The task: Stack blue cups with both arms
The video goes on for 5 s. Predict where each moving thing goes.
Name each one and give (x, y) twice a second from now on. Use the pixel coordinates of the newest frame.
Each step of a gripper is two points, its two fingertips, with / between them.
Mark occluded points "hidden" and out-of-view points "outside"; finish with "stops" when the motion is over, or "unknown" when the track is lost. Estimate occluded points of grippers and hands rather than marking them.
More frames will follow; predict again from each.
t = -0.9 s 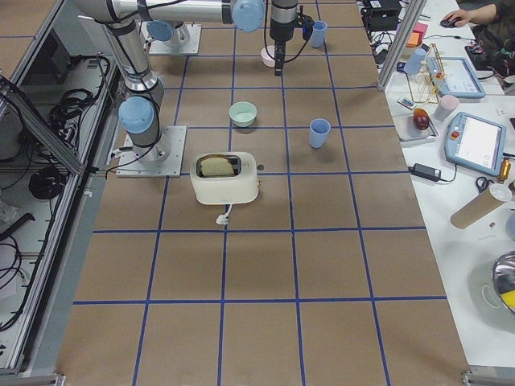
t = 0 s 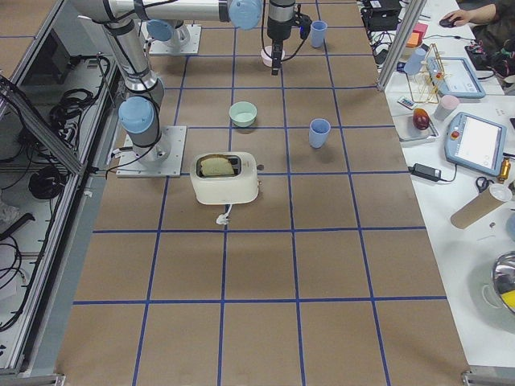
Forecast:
left gripper: (274, 75)/(275, 71) (274, 75)/(275, 71) (274, 75)/(275, 71) (276, 76)/(276, 72) (277, 76)/(277, 72) (280, 81)/(280, 76) (299, 104)/(299, 100) (317, 128)/(317, 123) (318, 139)/(319, 133) (317, 147)/(318, 140) (318, 142)/(319, 138)
right gripper: outside outside outside outside outside (325, 27)/(323, 23) (323, 30)/(322, 26) (321, 33)/(320, 29) (312, 53)/(311, 49) (304, 71)/(303, 66) (307, 52)/(306, 47)

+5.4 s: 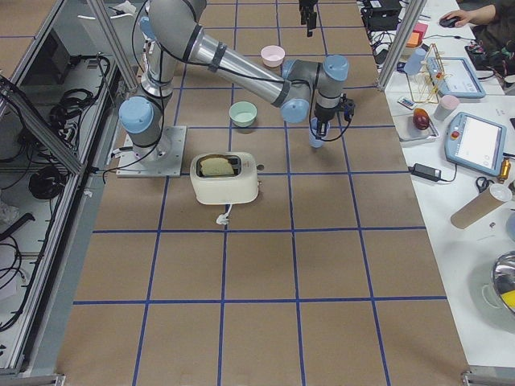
blue cup: (319, 132) (319, 97) (312, 82) (305, 70) (300, 64) (301, 71) stops
left gripper: (319, 138)/(319, 135) (319, 102)/(319, 99) (311, 86)/(312, 83) (302, 73)/(304, 71) (297, 65)/(299, 62) (300, 67)/(301, 64) (303, 69)/(305, 65) (301, 73)/(303, 68) (292, 79)/(293, 74) (284, 81)/(285, 76) (277, 78)/(278, 74)

